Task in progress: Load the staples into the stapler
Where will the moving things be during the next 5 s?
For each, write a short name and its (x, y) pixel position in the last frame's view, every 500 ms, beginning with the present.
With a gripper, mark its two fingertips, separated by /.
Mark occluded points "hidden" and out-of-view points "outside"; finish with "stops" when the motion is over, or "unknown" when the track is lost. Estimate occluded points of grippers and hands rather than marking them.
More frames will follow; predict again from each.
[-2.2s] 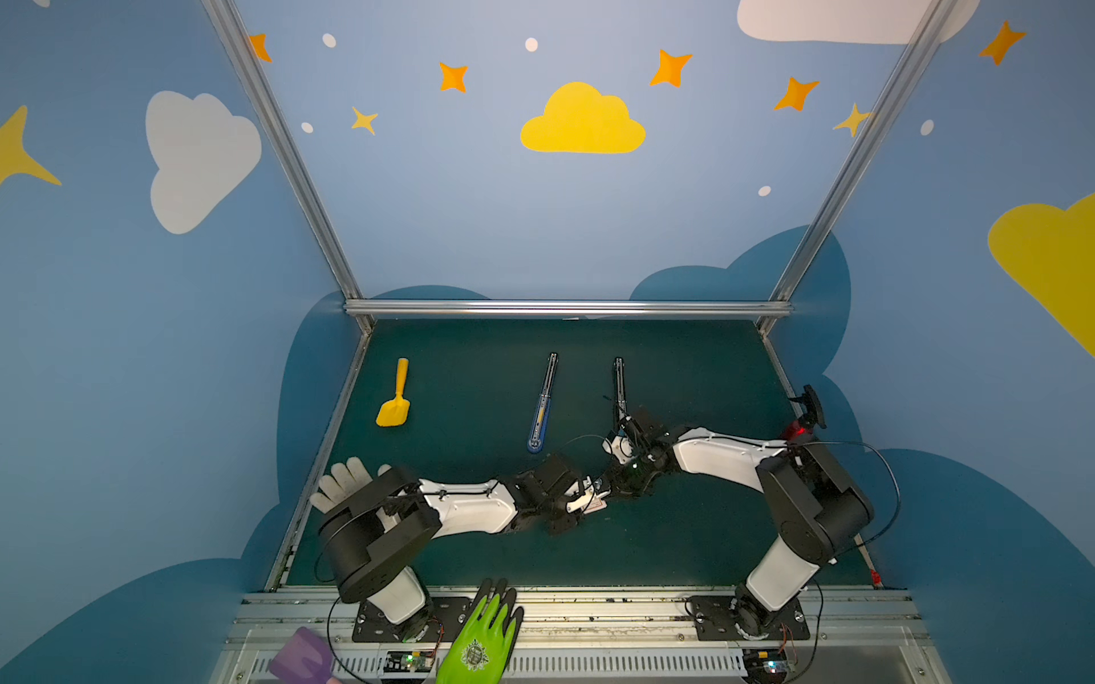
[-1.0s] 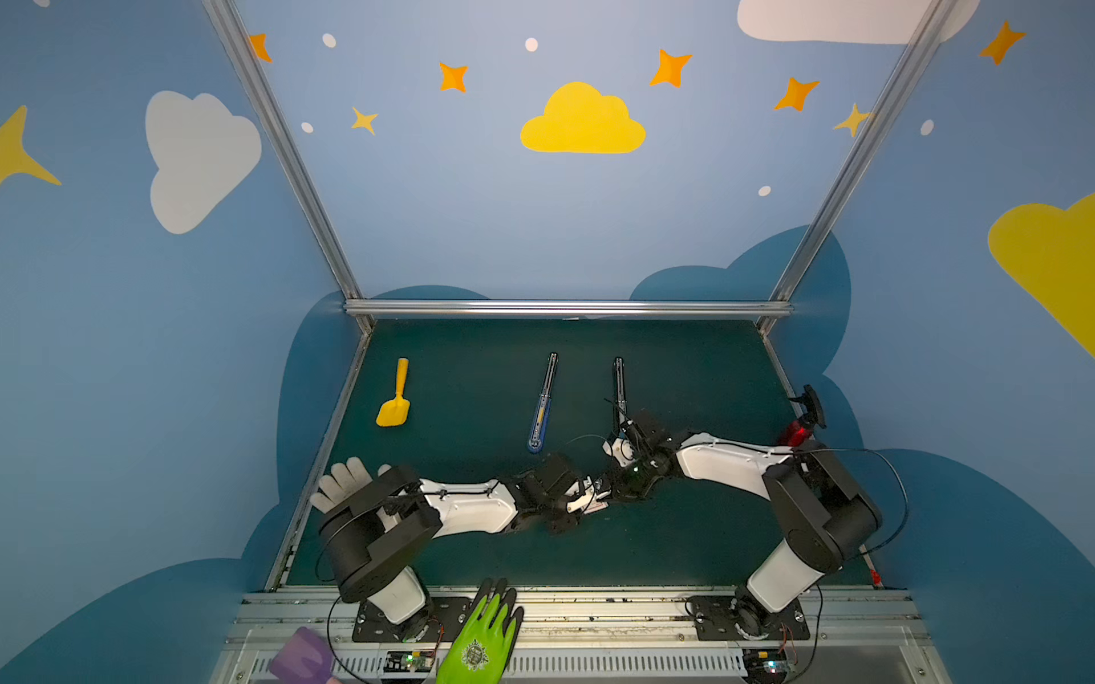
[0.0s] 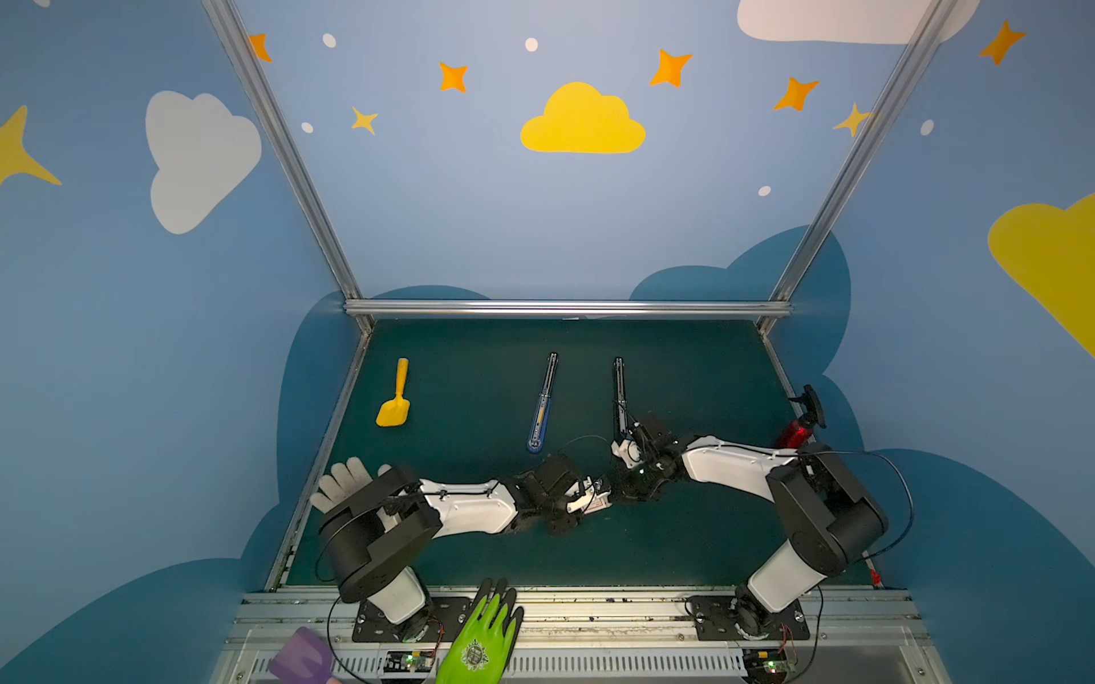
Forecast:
inner tray of staples: (595, 501) (601, 501) (612, 500) (621, 497) stops
left gripper: (583, 515)/(577, 496) (585, 515)/(579, 496) (589, 515)/(582, 496) (589, 515)/(582, 496) (589, 515)/(582, 496) (588, 515)/(581, 496) (581, 517)/(576, 492) (571, 471)/(570, 458) stops
right gripper: (611, 498)/(609, 492) (616, 498)/(614, 493) (625, 499)/(623, 494) (635, 497)/(633, 492) (643, 496)/(642, 491) (646, 495)/(644, 490) (651, 486)/(649, 479) (643, 492)/(638, 488) stops

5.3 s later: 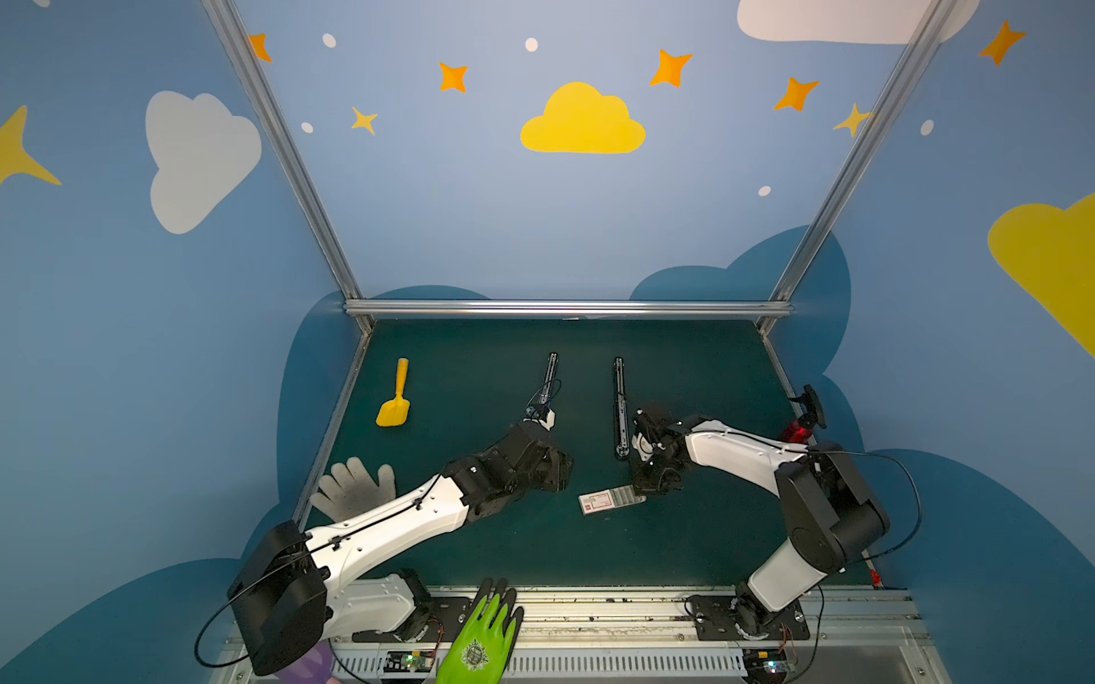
silver staple strip: (638, 492) (637, 494) (635, 491) (620, 471) (598, 446) (584, 431) (582, 434) (583, 435) (583, 436) (585, 439) (574, 433)
left gripper: (570, 474)/(570, 462) (568, 475)/(568, 463) (567, 473)/(567, 461) (556, 454)/(556, 442) (557, 428)/(557, 416) (572, 425)/(574, 414) (577, 429)/(580, 419) (578, 431)/(582, 419) (580, 429)/(583, 422) (583, 431)/(583, 426) (573, 425)/(573, 421)
right gripper: (642, 494)/(635, 491) (640, 496)/(633, 493) (636, 493)/(631, 491) (621, 472)/(620, 470) (602, 449)/(602, 444) (589, 430)/(589, 425) (585, 431)/(585, 426) (587, 431)/(587, 426) (587, 433)/(587, 427) (588, 439)/(588, 427) (604, 439)/(604, 426)

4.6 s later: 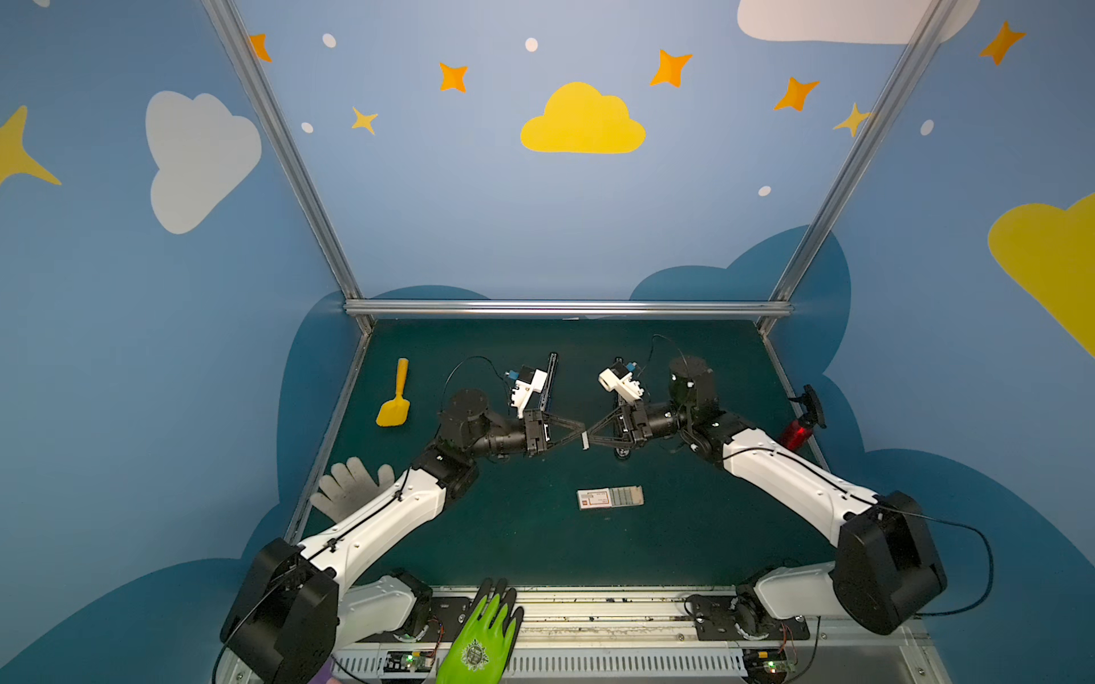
silver staple strip: (585, 439) (570, 431) (549, 414) hidden hidden hidden hidden hidden hidden (542, 404) (542, 404)
left gripper: (583, 431)/(583, 427) (570, 422)/(570, 419) (551, 409)/(551, 405) (547, 403)/(550, 402) (545, 393)/(549, 393) (544, 394)/(547, 394) (542, 399)/(546, 399) (542, 405)/(546, 405) (541, 406)/(547, 405) (539, 387)/(542, 382) (539, 388)/(542, 384)

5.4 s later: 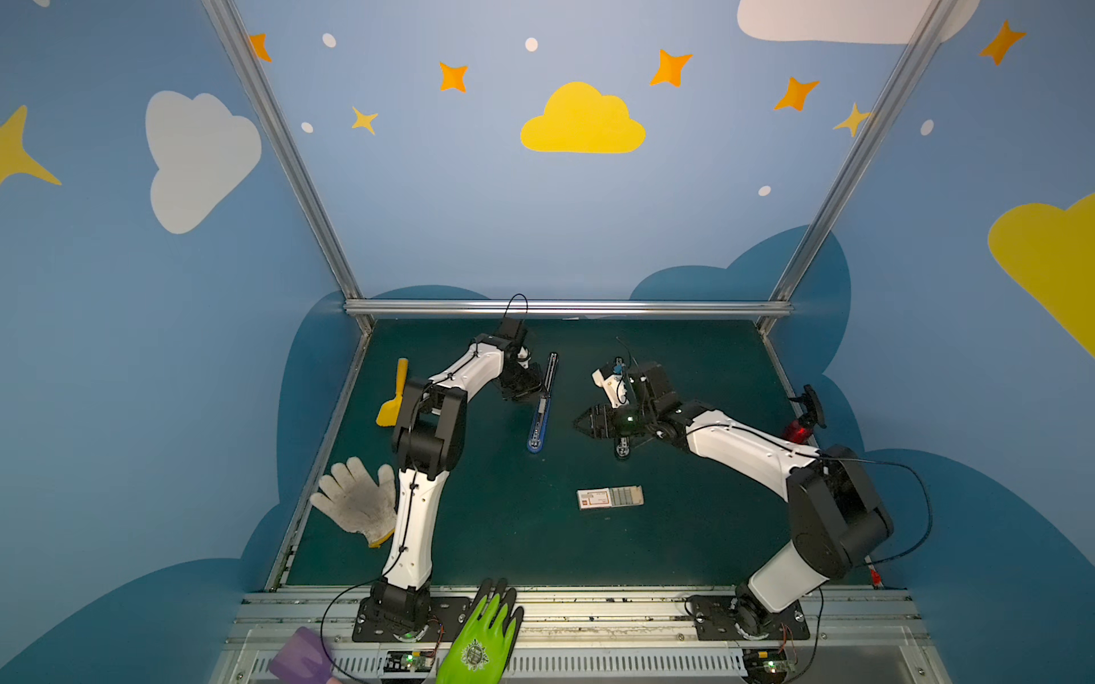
left gripper: (539, 393)/(542, 390) (539, 397)/(542, 393) (538, 402)/(541, 399) (536, 407)/(540, 404) (534, 415)/(537, 411) (532, 412)/(536, 409) (540, 395)/(544, 391) (542, 400)/(546, 398) (541, 407)/(544, 405) (539, 412)/(542, 410) (542, 400)/(545, 398)

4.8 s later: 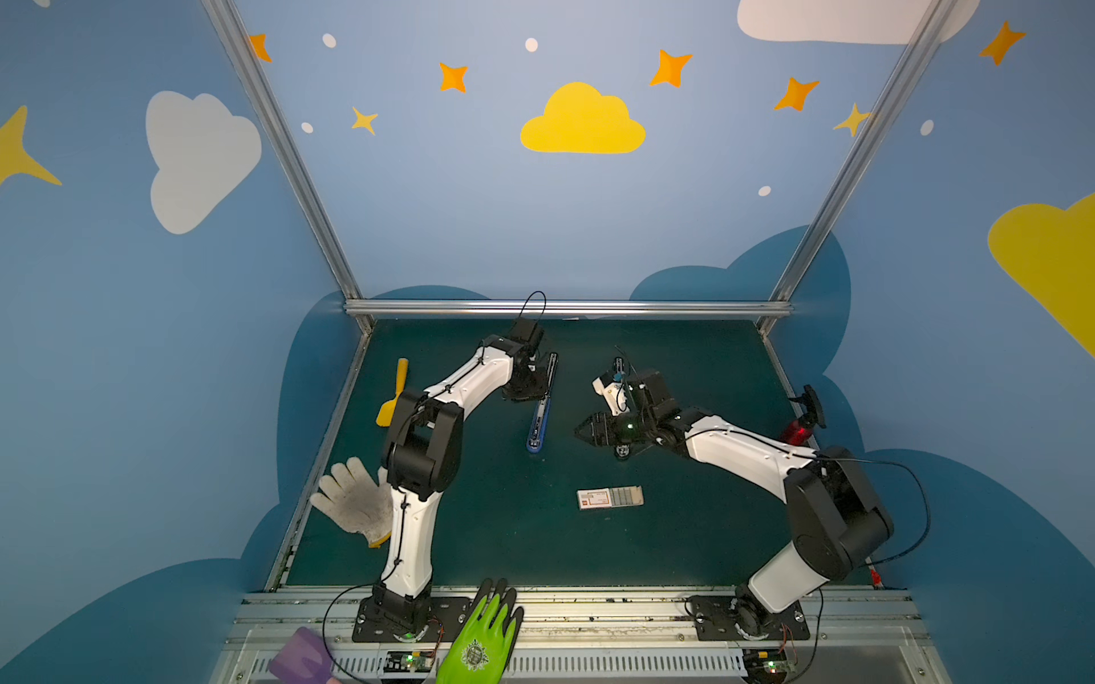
silver staple strip: (541, 412) (541, 412) (541, 412) (540, 417) (537, 425) (536, 429) hidden hidden hidden (516, 421) (527, 431)
left gripper: (542, 398)/(546, 397) (541, 402)/(545, 401) (541, 406)/(544, 404) (539, 412)/(542, 411) (534, 423)/(537, 421) (535, 423)/(538, 421) (532, 430)/(536, 429) (501, 421)/(505, 419) (524, 399)/(528, 398) (541, 393)/(546, 391) (546, 402)/(551, 400)
right gripper: (575, 436)/(575, 427) (576, 435)/(576, 427) (577, 434)/(577, 426) (578, 434)/(578, 426) (579, 435)/(579, 427) (578, 435)/(578, 426) (580, 434)/(580, 426) (582, 433)/(582, 424) (593, 434)/(593, 424) stops

